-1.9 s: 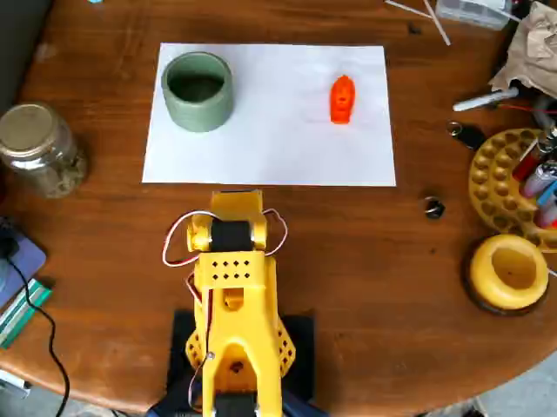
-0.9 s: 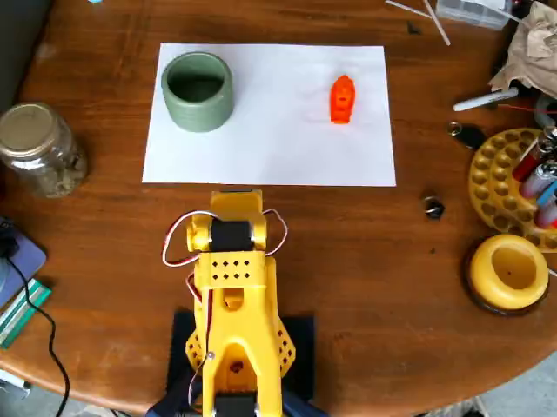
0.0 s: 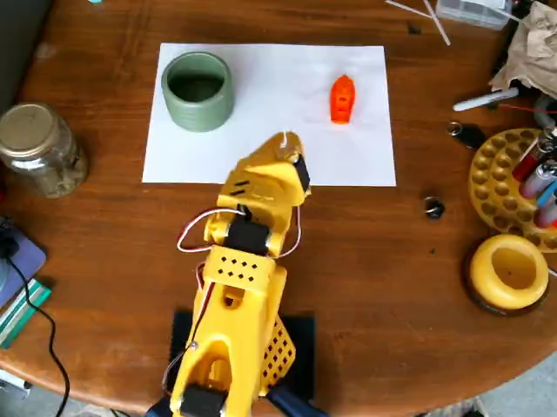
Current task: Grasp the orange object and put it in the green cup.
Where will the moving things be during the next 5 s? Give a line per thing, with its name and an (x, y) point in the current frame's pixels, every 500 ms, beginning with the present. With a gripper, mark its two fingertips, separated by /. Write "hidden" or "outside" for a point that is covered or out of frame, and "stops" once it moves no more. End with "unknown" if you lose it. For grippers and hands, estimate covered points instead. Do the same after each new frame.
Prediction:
orange toy boat: (342, 100) (342, 100) (342, 100) (342, 100) (342, 100) (342, 98) (341, 90) (323, 63) (261, 29) (204, 28) (195, 58)
gripper: (286, 131)/(286, 131) (295, 108)/(295, 108) (312, 93)/(312, 93) (338, 97)/(338, 97) (337, 95)/(349, 99) (330, 83)/(351, 88) (330, 81)/(338, 83) (321, 57)/(328, 58) (253, 24)/(260, 24) (191, 25)/(198, 25) (186, 62)/(193, 62)

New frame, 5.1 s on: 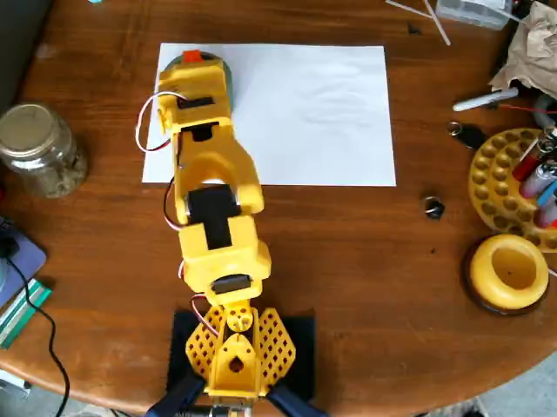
orange toy boat: (193, 63) hidden hidden hidden (202, 89) stops
gripper: (187, 64)/(194, 63) (187, 65)/(213, 64) (200, 64)/(201, 63) (272, 73)/(272, 73) (266, 124)/(266, 124) (248, 190)/(248, 190) (246, 215)/(246, 215) stops

